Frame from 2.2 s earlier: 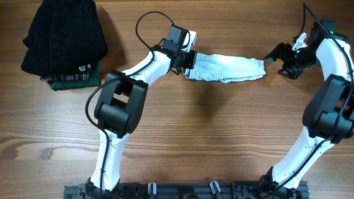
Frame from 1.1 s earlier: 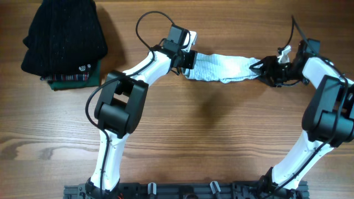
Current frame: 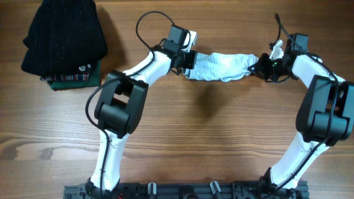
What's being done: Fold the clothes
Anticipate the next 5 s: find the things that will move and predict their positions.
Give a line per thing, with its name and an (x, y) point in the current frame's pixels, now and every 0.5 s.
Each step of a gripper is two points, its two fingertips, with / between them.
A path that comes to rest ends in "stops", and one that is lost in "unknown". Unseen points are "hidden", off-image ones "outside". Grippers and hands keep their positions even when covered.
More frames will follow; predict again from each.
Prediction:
light blue striped garment: (220, 67) (210, 68) (204, 70) (202, 69) (197, 68) (192, 66) stops
robot's left gripper: (193, 60)/(193, 60) (193, 60)/(193, 60) (193, 60)/(193, 60) (193, 60)/(193, 60) (166, 47)/(166, 47) (168, 40)/(168, 40) (163, 39)/(163, 39) (166, 42)/(166, 42) (185, 54)/(186, 54) (161, 43)/(161, 43) (153, 40)/(153, 40)
robot's right gripper: (249, 69)/(249, 70) (224, 66)/(224, 66) (211, 73)/(222, 75) (208, 70)/(216, 70) (200, 68)/(207, 68) (192, 65)/(198, 65) (187, 72)/(192, 72) (198, 50)/(212, 51) (222, 51)/(235, 54) (211, 65)/(212, 65) (210, 69)/(211, 69)

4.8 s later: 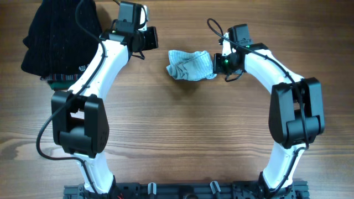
light blue striped garment: (191, 65) (189, 67) (182, 71) (178, 73) (174, 74) (170, 67) (168, 56) stops
robot's left gripper: (153, 39)/(153, 39) (153, 40)/(153, 40) (138, 38)/(138, 38) (113, 36)/(113, 36) (109, 26)/(109, 26) (100, 19)/(100, 19) (116, 24)/(116, 24) (132, 35)/(132, 35) (171, 54)/(172, 54) (173, 61)/(178, 60) (169, 64)/(179, 70)
robot's right gripper: (214, 69)/(214, 69) (211, 75)/(211, 75) (191, 89)/(191, 89) (188, 90)/(188, 90) (179, 89)/(180, 89) (166, 82)/(166, 82) (153, 64)/(164, 59) (197, 21)/(217, 24) (244, 28)/(266, 39) (244, 31)/(265, 41) (243, 32)/(265, 41)

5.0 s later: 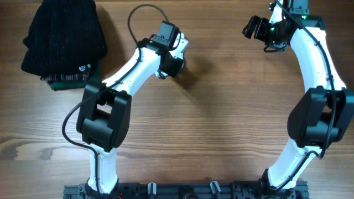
light blue striped garment: (168, 55) (168, 55) (168, 51) (164, 42) (153, 31) (143, 19) (122, 11) (88, 7) (61, 6) (63, 12) (69, 20)
robot's left gripper: (169, 64)/(179, 70) (165, 67)/(173, 76) (170, 61)/(176, 70) (169, 58)/(169, 59) (159, 53)/(159, 53) (133, 14)/(133, 15) outside outside outside (54, 25)/(54, 25) (58, 32)/(58, 32)
robot's right gripper: (243, 32)/(265, 41) (243, 32)/(265, 41) (244, 31)/(265, 40) (244, 29)/(266, 38) (244, 30)/(266, 39) (243, 31)/(265, 40) (242, 31)/(264, 40) (241, 32)/(263, 41) (240, 32)/(261, 41) (240, 26)/(261, 36) (240, 26)/(261, 36)

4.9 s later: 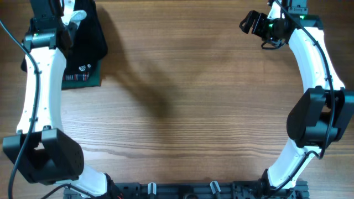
light blue striped garment: (67, 18) (73, 28) (75, 34) (75, 36) (76, 35) (72, 34) (67, 32) (65, 31) (67, 31) stops
robot's left gripper: (55, 28)/(55, 28) (61, 47)/(86, 55) (70, 48)/(92, 51) (53, 49)/(72, 38) (65, 47)/(80, 36) (70, 40)/(78, 33) (68, 29)/(72, 26) (50, 35)/(55, 31) (54, 34)/(71, 23) (55, 26)/(66, 20) (51, 15)/(57, 12)

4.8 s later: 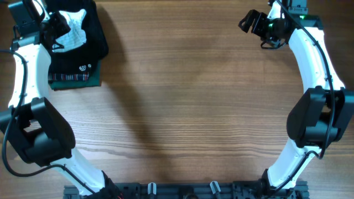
robot's left gripper: (54, 25)/(65, 20) (62, 15)/(62, 15) (74, 25)/(74, 25) (77, 26)/(77, 26) (54, 17)/(69, 11) (55, 18)/(84, 9) (80, 23)/(103, 10) (101, 28)/(127, 23) (75, 32)/(112, 40) (86, 90)/(117, 94) (88, 103)/(116, 102)
robot's right gripper: (240, 25)/(260, 36) (240, 25)/(260, 36) (239, 26)/(260, 37) (239, 26)/(260, 37) (241, 23)/(262, 34) (273, 23)/(297, 35) stops

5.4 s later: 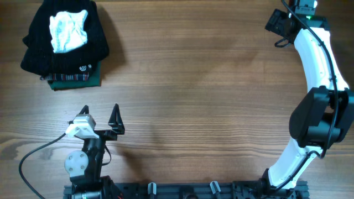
robot's right gripper: (274, 23)/(299, 35) (274, 23)/(299, 35) (274, 23)/(299, 35) (274, 22)/(299, 34) outside/(333, 1) (290, 43)/(326, 49) (269, 91)/(300, 93) (261, 99)/(290, 101) (256, 101)/(284, 101) stops

